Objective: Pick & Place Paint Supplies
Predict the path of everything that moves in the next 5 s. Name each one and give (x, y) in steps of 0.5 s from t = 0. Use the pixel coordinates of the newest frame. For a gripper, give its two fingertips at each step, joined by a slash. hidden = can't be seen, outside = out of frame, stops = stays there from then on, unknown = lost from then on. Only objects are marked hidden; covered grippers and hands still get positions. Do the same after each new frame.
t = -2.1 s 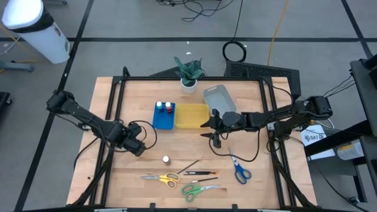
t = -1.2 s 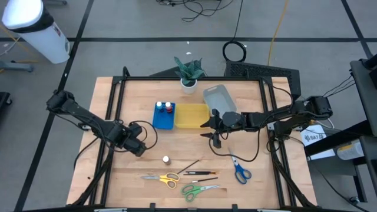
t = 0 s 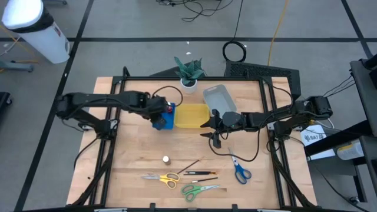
robot's left gripper: (155, 114)/(158, 117) (157, 117)/(160, 120) (155, 118)/(158, 121) (153, 116)/(159, 123) (144, 113)/(149, 121) (143, 107)/(149, 115) (154, 120)/(155, 130) (162, 136)/(162, 144) (165, 144)/(165, 155) (167, 151)/(167, 162) (167, 152)/(167, 161)
robot's right gripper: (199, 134)/(199, 127) (199, 134)/(200, 127) (199, 134)/(200, 127) (199, 134)/(200, 127) (200, 134)/(200, 127) (199, 139)/(199, 132) (184, 154)/(183, 145) stops

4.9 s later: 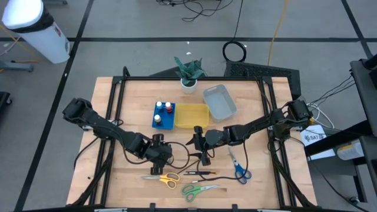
brown paint bottle: hidden hidden (178, 144) (190, 136) (193, 135) (192, 138) (192, 142) (197, 147) (199, 148) (203, 149) (202, 145)
robot's left gripper: (167, 151)/(167, 161) (168, 155)/(168, 160) (168, 140)/(169, 140) (174, 136)/(175, 142) (176, 136)/(177, 145) (176, 136)/(178, 145) (177, 136)/(178, 145) (189, 142)/(190, 152) (195, 144)/(196, 154) (198, 148)/(198, 152) (204, 142)/(202, 146)
robot's right gripper: (187, 155)/(185, 145) (187, 155)/(185, 145) (187, 155)/(185, 145) (189, 147)/(190, 138) (196, 140)/(199, 132) (198, 144)/(200, 137) (197, 146)/(198, 142) (203, 149)/(203, 145) (201, 150)/(202, 146) (215, 148)/(215, 142) (212, 142)/(213, 136)

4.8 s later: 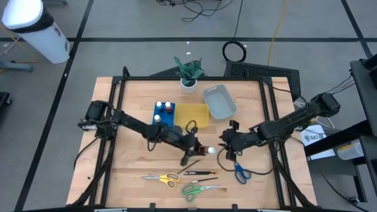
brown paint bottle: (206, 150) (196, 136) (197, 137) (198, 137) (207, 136) (205, 140) (203, 138) stops
robot's left gripper: (207, 149)/(206, 154) (201, 140)/(199, 144) (202, 141)/(199, 145) (202, 141)/(199, 146) (199, 147)/(195, 152) (204, 136)/(203, 144) (203, 132)/(203, 143) (203, 133)/(203, 142) (203, 134)/(203, 141) (204, 134)/(203, 141) (206, 134)/(206, 139)
robot's right gripper: (218, 143)/(218, 138) (210, 142)/(209, 134) (193, 145)/(194, 128) (191, 140)/(192, 132) (202, 138)/(203, 133) (201, 143)/(201, 139) (198, 143)/(199, 138) stops

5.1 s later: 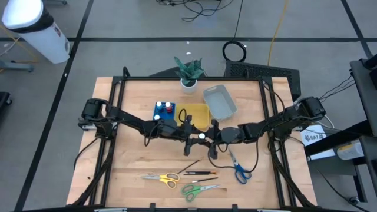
orange paint bottle: (158, 120) (158, 120) (158, 120) hidden hidden (158, 111) (159, 113) (159, 115) stops
brown paint bottle: (201, 138) (186, 128) (164, 115) (162, 118) (162, 119) (166, 121) stops
robot's left gripper: (206, 134)/(206, 139) (192, 124)/(192, 129) (165, 110)/(168, 113) (163, 113)/(166, 116) (163, 113)/(166, 116) (168, 116)/(171, 119) (168, 116)/(173, 120) (167, 113)/(176, 122) (166, 114)/(173, 126) (159, 124)/(162, 140) (164, 128)/(166, 144)
robot's right gripper: (197, 142)/(197, 137) (198, 143)/(198, 136) (197, 143)/(198, 135) (197, 143)/(198, 135) (197, 143)/(198, 135) (197, 143)/(198, 135) (197, 143)/(198, 136) (197, 143)/(198, 136) (197, 143)/(198, 136) (197, 143)/(197, 136) (196, 161)/(195, 154)

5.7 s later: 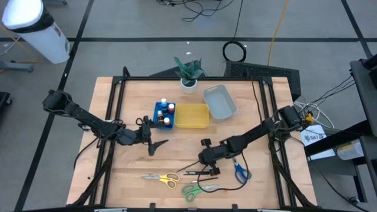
thin black paintbrush: (188, 167) (189, 159) (190, 142) (191, 118) stops
thin black paintbrush: (196, 174) (196, 174) (196, 174) (196, 174) (196, 174) (196, 174) (196, 174) (196, 174) (195, 169) (194, 162) (191, 159)
black paintbrush: (199, 172) (199, 172) (199, 172) (199, 172) (199, 172) (199, 172) (199, 172) (199, 172) (196, 158) (193, 141) (193, 141)
black paintbrush: (203, 173) (203, 173) (203, 173) (203, 173) (203, 173) (203, 173) (203, 173) (203, 173) (198, 159) (191, 143) (191, 143)
robot's right gripper: (202, 159)/(202, 158) (202, 157)/(202, 157) (201, 143)/(201, 143) (201, 120)/(201, 120) (201, 118)/(202, 116) (194, 143)/(194, 140) (202, 171)/(200, 167) (201, 178)/(199, 170) (202, 182)/(201, 175) (202, 176)/(201, 171) (203, 170)/(203, 170)

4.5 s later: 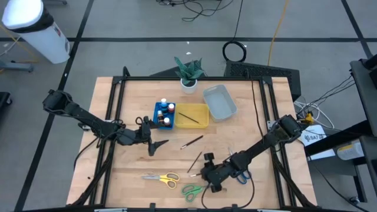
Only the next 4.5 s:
white-tipped paintbrush: (203, 174) (202, 173) (200, 170) (201, 164) (195, 159) (190, 158) stops
robot's right gripper: (202, 176)/(201, 171) (203, 170)/(203, 170) (202, 170)/(202, 170) (195, 166)/(195, 166) (189, 141)/(189, 141) (182, 160)/(182, 152) (181, 159)/(181, 154) (188, 161)/(188, 156) (199, 162)/(198, 158) (198, 158)/(198, 154)

